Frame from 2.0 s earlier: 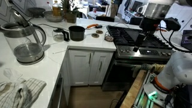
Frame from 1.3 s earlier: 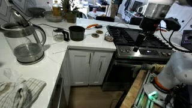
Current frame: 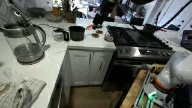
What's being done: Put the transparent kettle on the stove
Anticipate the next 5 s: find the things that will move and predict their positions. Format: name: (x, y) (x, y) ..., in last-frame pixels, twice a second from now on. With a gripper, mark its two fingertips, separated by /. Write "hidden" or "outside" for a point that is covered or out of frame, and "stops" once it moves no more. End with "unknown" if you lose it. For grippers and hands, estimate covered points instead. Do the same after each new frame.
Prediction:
small glass kettle with black handle: (60, 35) (60, 35) (60, 35) (60, 35) (60, 35) (60, 35) (60, 35) (59, 35) (58, 35) (54, 32) (52, 27)
gripper: (100, 24)/(94, 29) (94, 22)/(88, 26) (90, 23)/(83, 26) (79, 27)/(73, 30) (72, 29)/(65, 32) (68, 30)/(62, 33) (66, 32)/(60, 35) (64, 32)/(61, 34) (63, 33)/(61, 34) (60, 30)/(58, 31) (58, 25)/(55, 26)

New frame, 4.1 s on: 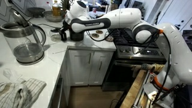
small glass kettle with black handle: (57, 35) (53, 31) (51, 25) (50, 18) (51, 11) (57, 6) (70, 3) (82, 3) (92, 3) (96, 3) (103, 8)
gripper: (62, 33)/(60, 34) (59, 28)/(56, 29) (57, 24)/(55, 25) (57, 18)/(54, 18) (57, 10)/(55, 11) (63, 4)/(61, 5) (76, 1)/outside (88, 1)/(85, 1) (100, 1)/(97, 0) (102, 1)/(99, 0) (103, 5)/(101, 4)

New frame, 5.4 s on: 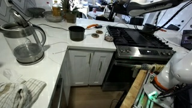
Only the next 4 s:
small glass kettle with black handle: (109, 12) (116, 19) (123, 23) (125, 28) (127, 32) (126, 33) (126, 34) stops
gripper: (113, 12)/(110, 11) (121, 18)/(118, 18) (126, 23)/(124, 23) (129, 29)/(126, 28) (131, 32)/(128, 31) (130, 33)/(128, 32) (130, 34)/(127, 33) (129, 34)/(127, 34) (131, 34)/(125, 32)

